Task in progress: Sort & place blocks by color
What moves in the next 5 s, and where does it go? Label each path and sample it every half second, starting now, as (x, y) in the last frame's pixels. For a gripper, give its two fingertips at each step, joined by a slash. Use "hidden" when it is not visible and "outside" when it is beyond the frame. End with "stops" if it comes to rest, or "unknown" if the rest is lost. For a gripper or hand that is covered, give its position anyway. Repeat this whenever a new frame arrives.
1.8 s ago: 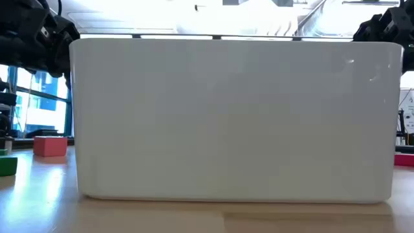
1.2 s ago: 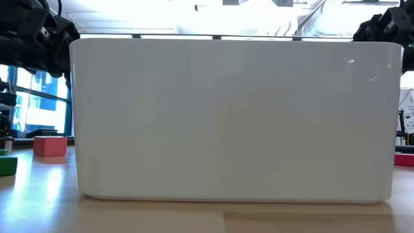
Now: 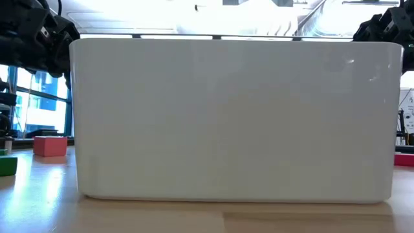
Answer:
left gripper: (109, 70)/(106, 72) (109, 70)/(106, 72) (109, 70)/(106, 72) (109, 70)/(106, 72) (110, 69)/(107, 72) (109, 70)/(107, 72) (113, 56)/(110, 60) (119, 33)/(117, 40) (118, 48)/(112, 53) (105, 74)/(89, 76) (98, 98)/(79, 98)

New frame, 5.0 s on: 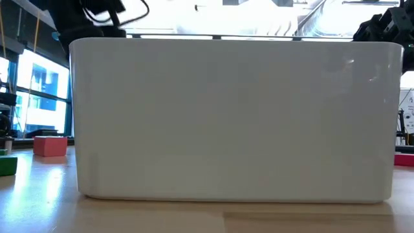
left gripper: (98, 98)/(79, 98) (100, 122)/(80, 120) (102, 129)/(81, 128) (104, 137)/(83, 136) (105, 139)/(85, 138) (105, 140)/(87, 139) (105, 141)/(88, 140) (106, 139)/(90, 138) (107, 135)/(92, 134) (109, 131)/(94, 130) (111, 128)/(96, 127)

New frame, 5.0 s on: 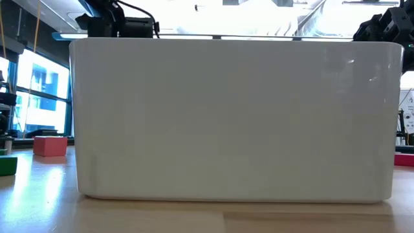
left gripper: (111, 128)/(96, 127) (113, 128)/(98, 127) (116, 136)/(101, 135) (119, 144)/(106, 142) (120, 142)/(107, 140) (131, 116)/(118, 115) (178, 75)/(168, 77) (193, 73)/(184, 77) (197, 88)/(187, 90) (199, 110)/(189, 112) (201, 124)/(190, 127)

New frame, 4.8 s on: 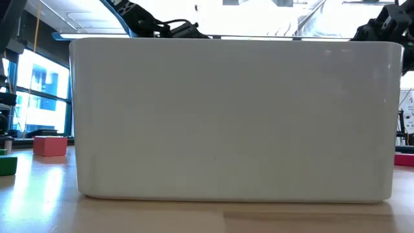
left gripper: (201, 123)/(190, 126) (201, 126)/(190, 129) (201, 129)/(190, 132) (201, 121)/(191, 124) (202, 105)/(193, 107) (203, 89)/(195, 91) stops
right gripper: (326, 70)/(330, 73) (323, 69)/(327, 73) (320, 68)/(325, 74) (315, 63)/(321, 70) (309, 54)/(318, 63) (303, 46)/(314, 57) (302, 63)/(316, 71) (303, 90)/(321, 92) (300, 113)/(321, 113) (293, 130)/(314, 130) (291, 138)/(311, 138)

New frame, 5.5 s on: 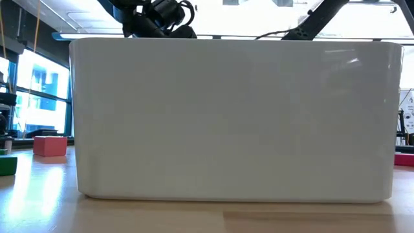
left gripper: (203, 85)/(195, 88) (203, 85)/(195, 88) (203, 85)/(195, 88) (203, 85)/(195, 88) (205, 83)/(197, 86) (206, 80)/(199, 84) (213, 68)/(207, 72) (222, 48)/(216, 53) (223, 36)/(219, 43) stops
right gripper: (289, 149)/(308, 149) (291, 151)/(304, 151) (293, 140)/(306, 140) (295, 129)/(308, 129) (271, 108)/(282, 110) (246, 87)/(255, 91) (229, 66)/(237, 71) (224, 52)/(230, 58) (222, 46)/(227, 52) (220, 40)/(225, 46) (218, 40)/(224, 47)

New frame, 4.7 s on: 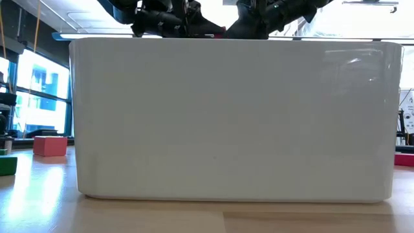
left gripper: (224, 30)/(218, 38) (224, 36)/(219, 43) (218, 55)/(212, 61) (207, 84)/(200, 88) (196, 112)/(187, 115) (189, 129)/(179, 131) (182, 143)/(171, 144) (181, 142)/(167, 142) (181, 136)/(164, 136) (170, 122)/(151, 122) (157, 105)/(136, 106)
right gripper: (219, 38)/(224, 45) (218, 41)/(223, 48) (218, 45)/(224, 53) (218, 49)/(225, 58) (219, 53)/(226, 64) (219, 54)/(226, 65) (219, 54)/(226, 65) (219, 54)/(226, 65) (219, 54)/(226, 65) (223, 59)/(231, 68) (229, 64)/(237, 73)

